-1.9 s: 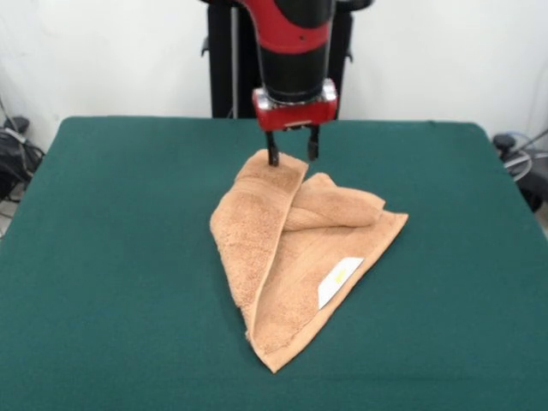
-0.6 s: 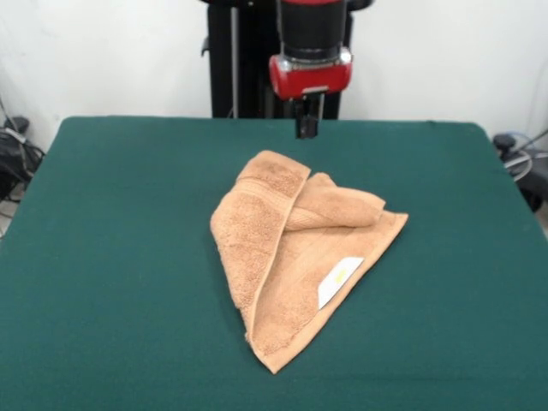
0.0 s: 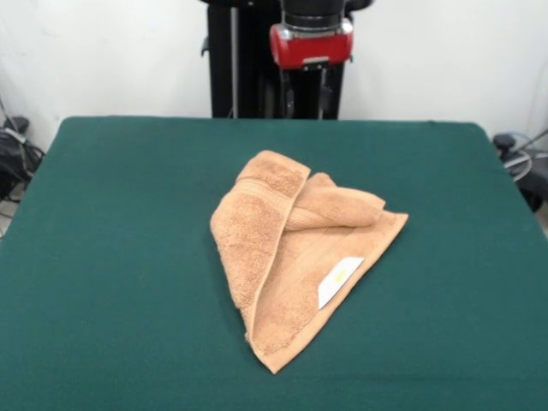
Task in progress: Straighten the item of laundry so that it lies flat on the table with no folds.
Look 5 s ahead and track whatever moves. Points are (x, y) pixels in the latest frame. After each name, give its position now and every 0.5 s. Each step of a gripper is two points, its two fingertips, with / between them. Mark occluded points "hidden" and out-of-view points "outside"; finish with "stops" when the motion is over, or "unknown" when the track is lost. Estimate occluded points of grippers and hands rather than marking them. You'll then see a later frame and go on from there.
gripper: (326, 113)/(299, 117) (331, 111)/(304, 116) (344, 128)/(320, 133) (347, 133)/(324, 139) (341, 132)/(318, 139) (344, 130)/(322, 138) (341, 122)/(319, 130) (337, 116)/(315, 125) (329, 93)/(306, 101) (332, 74)/(309, 82) (331, 76)/(308, 83)

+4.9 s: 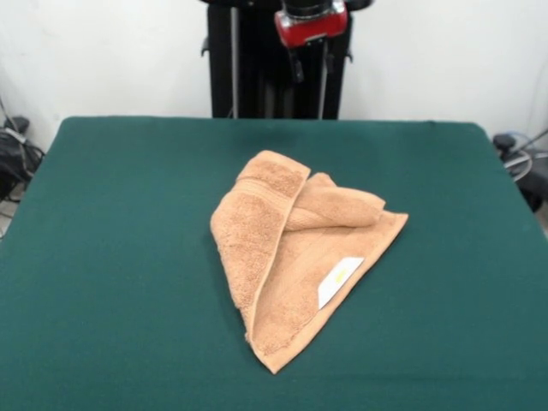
gripper: (331, 76)/(308, 83) (329, 75)/(305, 82) (332, 88)/(309, 96) (332, 108)/(309, 115) (326, 125)/(303, 132) (318, 139)/(294, 146) (322, 138)/(300, 146) (325, 140)/(302, 148) (331, 140)/(309, 148) (332, 138)/(309, 146) (324, 145)/(301, 151)

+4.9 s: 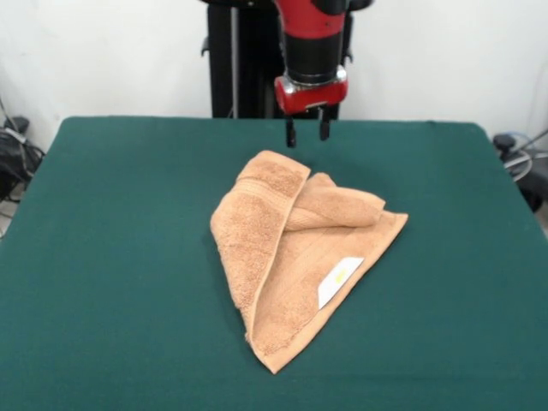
gripper: (325, 142)/(302, 148) (320, 155)/(296, 162) (314, 164)/(290, 171) (314, 180)/(290, 187) (314, 181)/(289, 188) (314, 181)/(289, 188) (318, 175)/(293, 182) (334, 133)/(308, 142) (326, 129)/(299, 136) (313, 146)/(286, 154) (305, 171)/(276, 178)

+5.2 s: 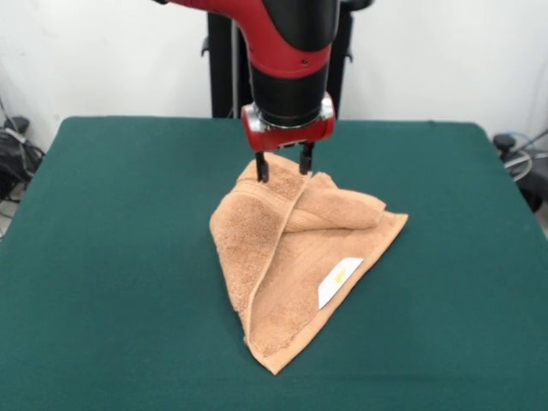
peach towel: (294, 250) (294, 250) (294, 250) (294, 249) (295, 249) (297, 248) (299, 248) (299, 248) (297, 246) (299, 230) (301, 221)
gripper: (303, 177)/(273, 184) (300, 180)/(270, 187) (300, 177)/(271, 184) (302, 170)/(274, 178) (292, 182)/(265, 189) (290, 200)/(264, 206) (280, 202)/(279, 202) (279, 202)/(279, 202) (281, 192)/(280, 192) (278, 146)/(278, 146) (278, 122)/(278, 122)

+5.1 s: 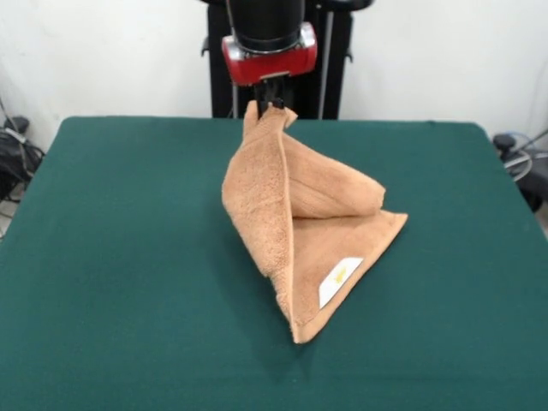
peach towel: (301, 219) (295, 224) (289, 229) (286, 236) (286, 230) (284, 228) (279, 235) (272, 241) (265, 244) stops
gripper: (268, 124)/(268, 124) (240, 139)/(240, 139) (228, 154)/(228, 154) (232, 162)/(232, 162) (228, 142)/(227, 142) (210, 146)/(210, 146) (204, 159)/(204, 160) (193, 188)/(193, 188) (193, 205)/(193, 205) (209, 198)/(183, 211) (215, 200)/(189, 214)

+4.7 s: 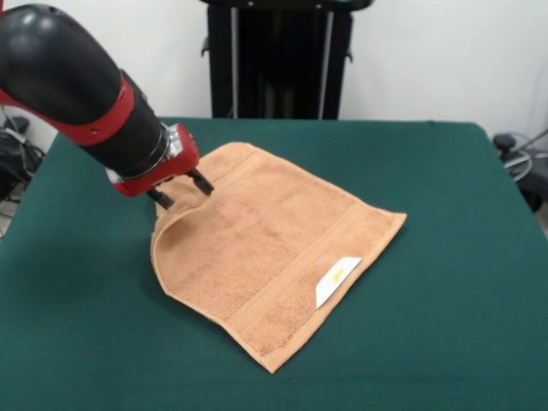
peach towel: (262, 245) (262, 246) (262, 246) (262, 246) (260, 246) (258, 244) (254, 244) (248, 245) stops
gripper: (209, 198)/(183, 212) (216, 200)/(189, 214) (216, 200)/(190, 214) (216, 200)/(190, 214) (205, 196)/(177, 210) (199, 189)/(170, 204) (209, 185)/(179, 200) (203, 182)/(172, 196) (207, 156)/(176, 170) (225, 132)/(194, 144) (242, 129)/(212, 142)

